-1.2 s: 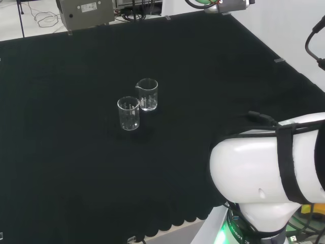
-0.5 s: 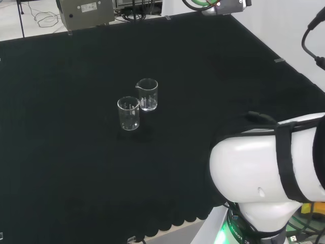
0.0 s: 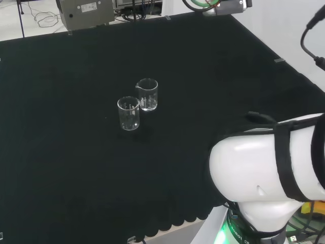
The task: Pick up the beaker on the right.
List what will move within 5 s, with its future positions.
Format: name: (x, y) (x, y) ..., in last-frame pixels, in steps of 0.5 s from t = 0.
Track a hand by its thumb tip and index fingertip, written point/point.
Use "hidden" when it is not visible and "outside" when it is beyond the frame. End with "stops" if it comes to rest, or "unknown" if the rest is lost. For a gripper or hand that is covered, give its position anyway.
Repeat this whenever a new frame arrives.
white and black robot hand: outside (169, 2)/(170, 0) (163, 20)/(164, 10) (157, 37)/(158, 20) (151, 55)/(151, 30) (154, 66)/(153, 41) (158, 77)/(155, 52) (160, 87)/(156, 62) (159, 93)/(154, 67) (155, 97)/(149, 71) (151, 99)/(146, 74)

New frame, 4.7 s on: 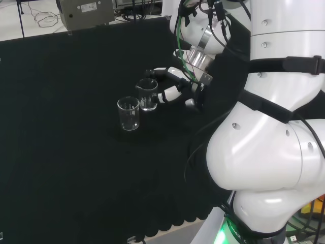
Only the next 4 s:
clear glass beaker: (147, 95) (147, 95) (147, 95) (147, 95) (148, 94) (147, 94) (148, 95) (146, 91) (154, 81)
white and black robot hand: (153, 99)/(147, 73) (150, 99)/(146, 74) (148, 100)/(143, 75) (145, 101)/(142, 76) (146, 100)/(143, 77) (144, 101)/(141, 81) (144, 101)/(142, 83) (142, 98)/(139, 79) (151, 88)/(148, 69)

